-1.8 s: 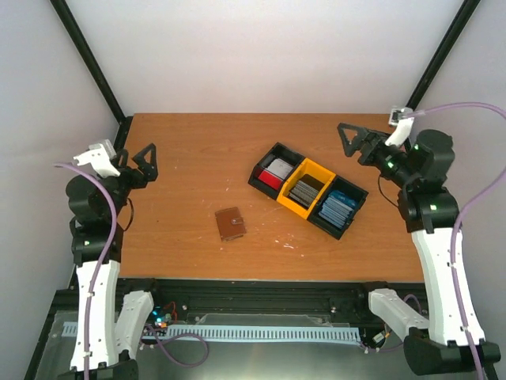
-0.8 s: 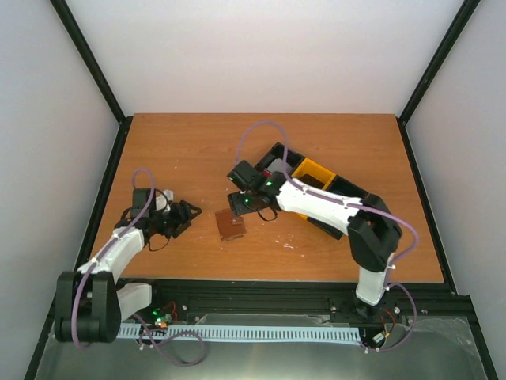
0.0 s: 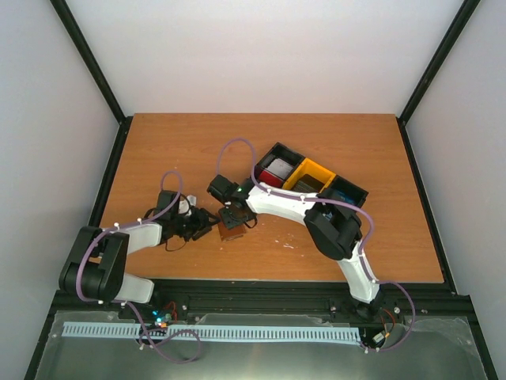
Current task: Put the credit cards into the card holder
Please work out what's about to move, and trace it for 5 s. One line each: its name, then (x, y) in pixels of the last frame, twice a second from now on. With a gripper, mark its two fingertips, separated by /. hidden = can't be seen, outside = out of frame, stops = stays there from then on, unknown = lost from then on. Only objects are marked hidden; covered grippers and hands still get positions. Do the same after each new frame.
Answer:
robot's left gripper: (212, 228)/(220, 220) (215, 228)/(222, 220) (222, 228)/(225, 224) (223, 225)/(224, 224) (222, 225)/(223, 225) (222, 225)/(223, 224) (222, 225)/(223, 224) (217, 228)/(224, 221) (206, 214)/(223, 203) (213, 216)/(230, 205) (214, 220)/(230, 212)
robot's right gripper: (229, 223)/(241, 217) (231, 222)/(240, 219) (232, 221)/(240, 219) (236, 218)/(241, 217) (248, 214)/(258, 212) (240, 216)/(249, 215) (244, 219)/(250, 218) (242, 217)/(243, 217) (241, 211)/(242, 211) stops

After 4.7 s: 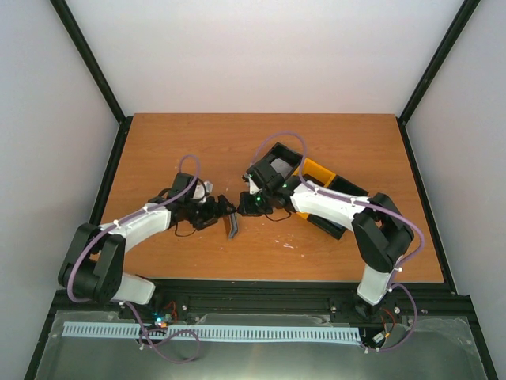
robot's left gripper: (217, 221)/(236, 210) (213, 219)/(227, 212) (202, 224)/(217, 217) (204, 225)/(215, 220) (211, 222)/(216, 220) (215, 216)/(218, 214) (214, 220)/(217, 219) (214, 220)/(217, 219) (200, 217)/(209, 211) (202, 213)/(208, 208) (206, 218)/(209, 215)
robot's right gripper: (239, 210)/(239, 210) (239, 210)/(240, 210) (247, 211)/(250, 211) (243, 201)/(247, 201) (237, 204)/(244, 202) (227, 211)/(228, 210) (236, 213)/(237, 213) (228, 224)/(234, 222) (223, 230)/(240, 223) (221, 230)/(242, 219) (219, 231)/(243, 217)

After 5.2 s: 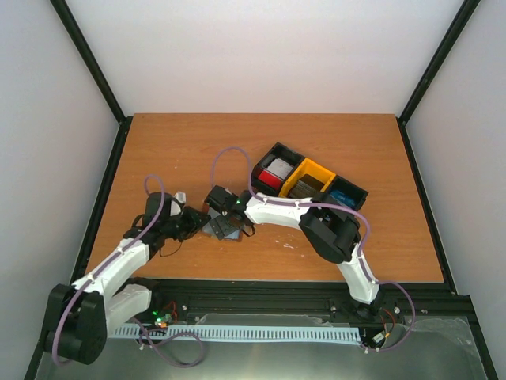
robot's right gripper: (219, 231)/(243, 217) (220, 230)/(242, 218) (229, 220)/(253, 213) (249, 183)/(271, 181) (273, 167)/(294, 163) (301, 185)/(317, 178) (304, 186)/(314, 181) (305, 182)/(313, 178) (305, 182)/(313, 179) (305, 182)/(314, 178) (301, 185)/(312, 180)

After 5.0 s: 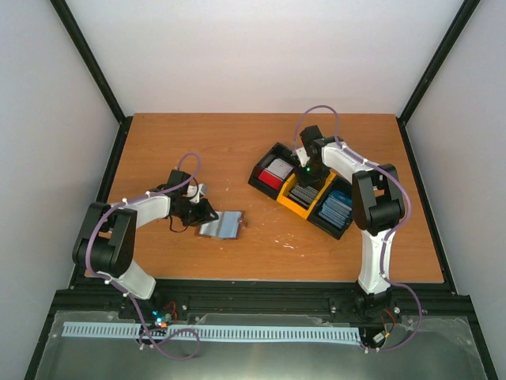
black and yellow three-bin card tray: (308, 191) (309, 190) (312, 188) (312, 188) (315, 186) (317, 185) (322, 182) stops
black credit card: (311, 184) (312, 183) (314, 181) (315, 180) (317, 179) (318, 178) (323, 176) (325, 176) hidden (324, 168) (305, 162)
robot's right gripper: (300, 185)/(312, 180) (307, 184)/(317, 179) (309, 182)/(319, 178) (311, 181)/(321, 177) (316, 176)/(324, 173) (319, 175)/(324, 173) (326, 173)/(331, 170) (333, 172)/(335, 170) (334, 175)/(336, 174) (334, 163)/(335, 163) (311, 159)/(312, 159)

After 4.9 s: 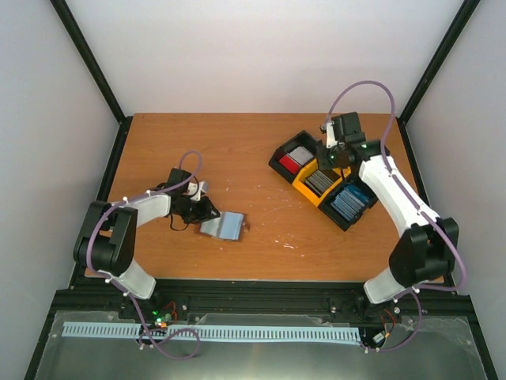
brown leather card holder: (222, 225) (222, 225) (220, 224) (223, 225) (226, 226) (228, 226) (229, 226) (229, 226) (231, 226) (237, 225) (238, 226)
black credit card: (323, 158) (267, 181) (241, 209) (230, 222) (231, 224) (232, 225) (233, 225) (232, 225) (233, 224) (238, 223) (235, 214)
robot's left gripper: (215, 217)/(219, 215) (209, 221)/(214, 219) (197, 225)/(206, 221) (204, 226)/(204, 226) (207, 229)/(207, 229) (207, 229)/(207, 229) (207, 229)/(207, 229) (208, 229)/(208, 229) (207, 229)/(208, 229) (205, 227)/(210, 224) (214, 209)/(225, 203)
robot's right gripper: (323, 157)/(324, 157) (244, 197)/(245, 197) (226, 217)/(227, 217) (231, 222)/(231, 222) (233, 224)/(234, 225) (234, 226)/(235, 226) (236, 225)/(237, 225) (233, 226)/(233, 227) (236, 225)/(237, 225) (242, 222)/(242, 222) (240, 211)/(241, 212)

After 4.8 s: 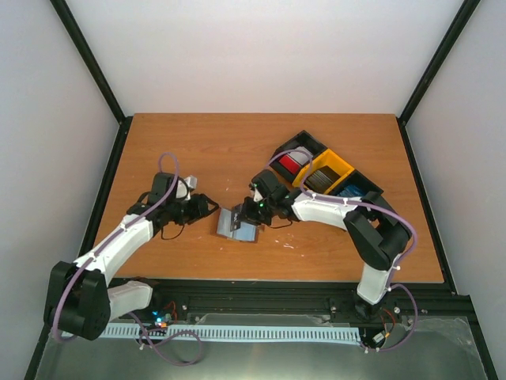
black credit card: (236, 218) (234, 207) (231, 203) (228, 213) (227, 223) (226, 223) (228, 223) (229, 223) (231, 225) stops
robot's left gripper: (209, 211)/(218, 207) (226, 207)/(233, 202) (230, 204)/(230, 204) (227, 219)/(227, 219) (228, 226)/(228, 226) (227, 226)/(227, 226) (228, 226)/(228, 226) (231, 225)/(231, 225) (234, 229)/(234, 228) (223, 227)/(233, 224) (221, 230)/(229, 227)
robot's right gripper: (238, 218)/(239, 218) (236, 200)/(236, 200) (236, 204)/(238, 206) (238, 213)/(248, 216) (252, 226)/(263, 227) (255, 228)/(268, 228) (253, 230)/(266, 230) (250, 230)/(261, 230) stops

